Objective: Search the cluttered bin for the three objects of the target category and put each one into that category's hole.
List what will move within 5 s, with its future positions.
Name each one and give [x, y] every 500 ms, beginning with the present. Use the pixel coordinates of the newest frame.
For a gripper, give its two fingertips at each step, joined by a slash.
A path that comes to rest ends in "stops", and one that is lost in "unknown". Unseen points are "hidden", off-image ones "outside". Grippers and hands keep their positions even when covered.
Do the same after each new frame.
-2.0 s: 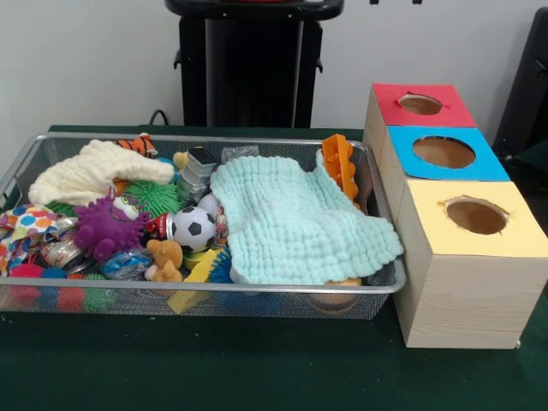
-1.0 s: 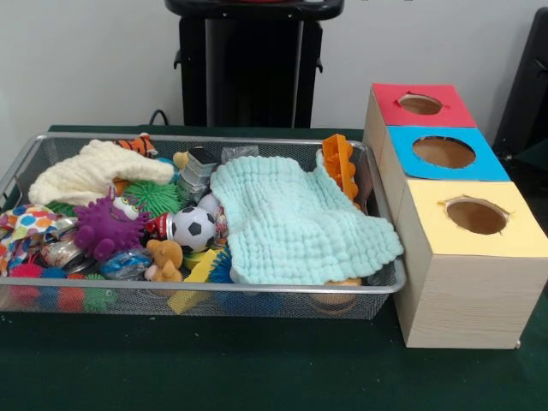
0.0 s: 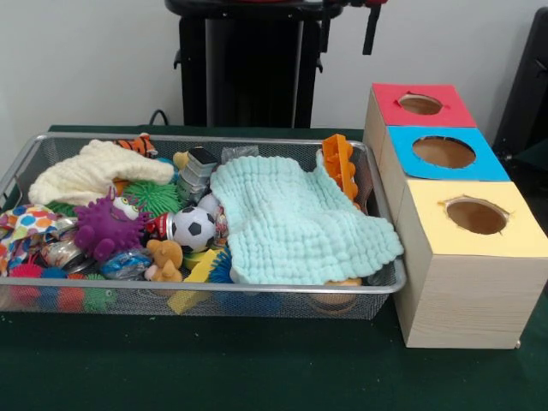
gripper: [355, 55]/[326, 53] [343, 77]/[315, 75] [333, 93]/[304, 91] [322, 96]/[294, 94] [317, 93]/[290, 90] [310, 104]/[282, 100] [292, 129]/[262, 124] [272, 148]/[243, 144] [278, 178]/[249, 175] [297, 207]/[269, 205] [311, 218]/[283, 218]

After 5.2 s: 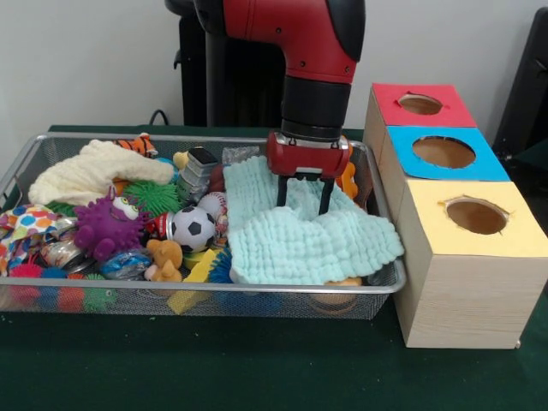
gripper: [312, 221]/[284, 220] [311, 230]/[283, 229] [310, 231]/[282, 229] [310, 231]/[282, 229] [304, 228]/[289, 227] [293, 219]/[293, 219] [290, 198]/[290, 198] [284, 155]/[284, 155] [248, 123]/[248, 123] [231, 119]/[200, 112] [234, 118]/[203, 111]

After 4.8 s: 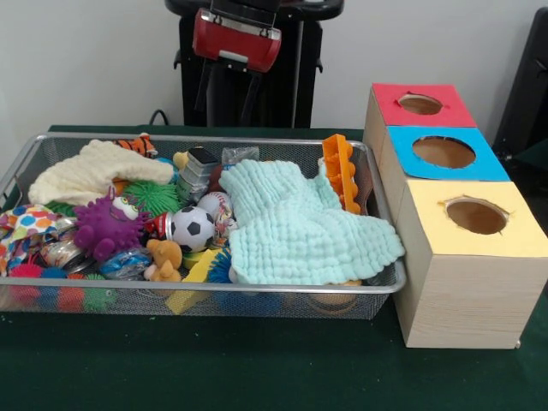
gripper: [233, 118]/[202, 111] [236, 120]/[205, 113] [246, 133]/[217, 128] [250, 149]/[221, 144] [256, 150]/[229, 147] [252, 150]/[227, 147] [241, 164]/[216, 161] [236, 173]/[211, 170] [237, 174]/[212, 170] [241, 173]/[217, 169] [248, 171]/[224, 167]

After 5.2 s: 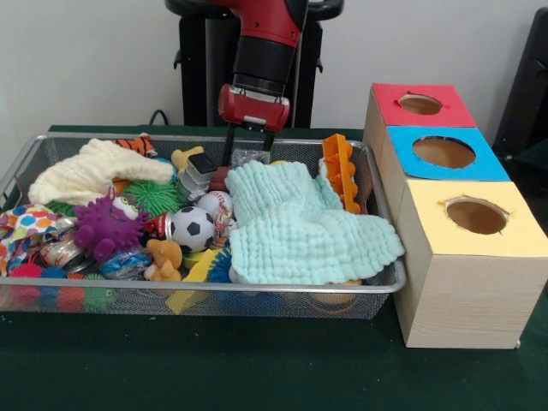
crushed plastic bottle with blue label: [249, 168] [252, 166] [254, 166] [254, 166] [254, 166] [255, 166] [255, 166] [255, 166] [243, 165] [237, 163] [236, 163]
gripper: [253, 170]/[229, 166] [261, 167]/[237, 162] [266, 165]/[243, 160] [266, 162]/[243, 158] [264, 162]/[241, 157] [260, 166]/[237, 160] [258, 167]/[235, 161] [258, 167]/[235, 161] [253, 165]/[253, 165] [269, 167]/[262, 164] [278, 170]/[253, 161]

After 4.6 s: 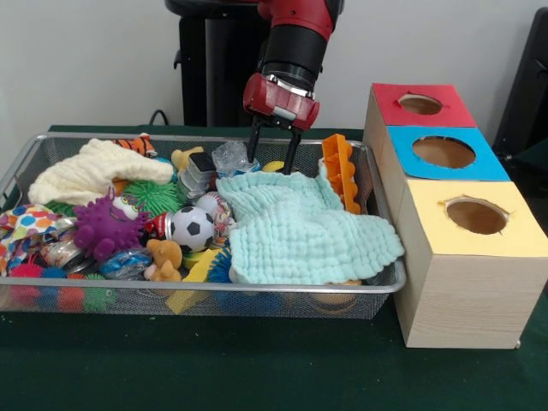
crushed plastic bottle with blue label: [236, 163] [236, 163] [234, 163] [216, 168] [205, 171] [203, 171] [199, 175] [194, 179] [193, 180] [194, 179] [194, 159]
silver and black toy: [197, 176] [197, 176] [195, 176] [190, 174] [188, 174] [188, 174] [184, 175] [179, 176] stops
gripper: [270, 167]/[261, 164] [278, 170]/[253, 161] [275, 170]/[250, 161] [252, 170]/[227, 160] [232, 169]/[206, 159] [232, 169]/[206, 159] [232, 175]/[207, 166] [225, 183]/[207, 176] [216, 179]/[209, 176] [217, 176]/[209, 173] [216, 161]/[216, 161]

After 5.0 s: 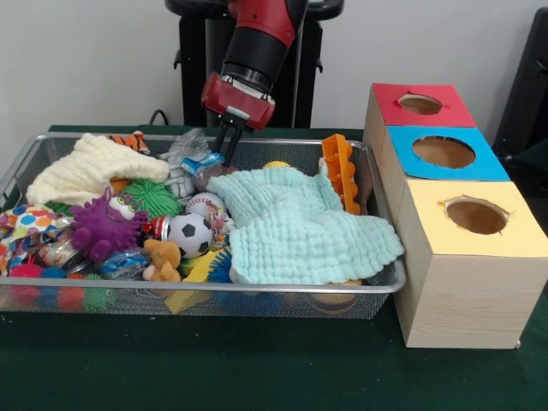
crushed plastic bottle with blue label: [194, 159] [218, 164] [217, 172] stops
gripper: [216, 161]/[216, 161] [236, 140]/[236, 140] [266, 113]/[266, 113] [281, 99]/[273, 96] [274, 105]/[248, 93] [240, 112]/[214, 101] [235, 135]/[209, 128] [271, 156]/[244, 152] [293, 159]/[265, 157] [290, 157]/[262, 155] [259, 154]/[231, 151]

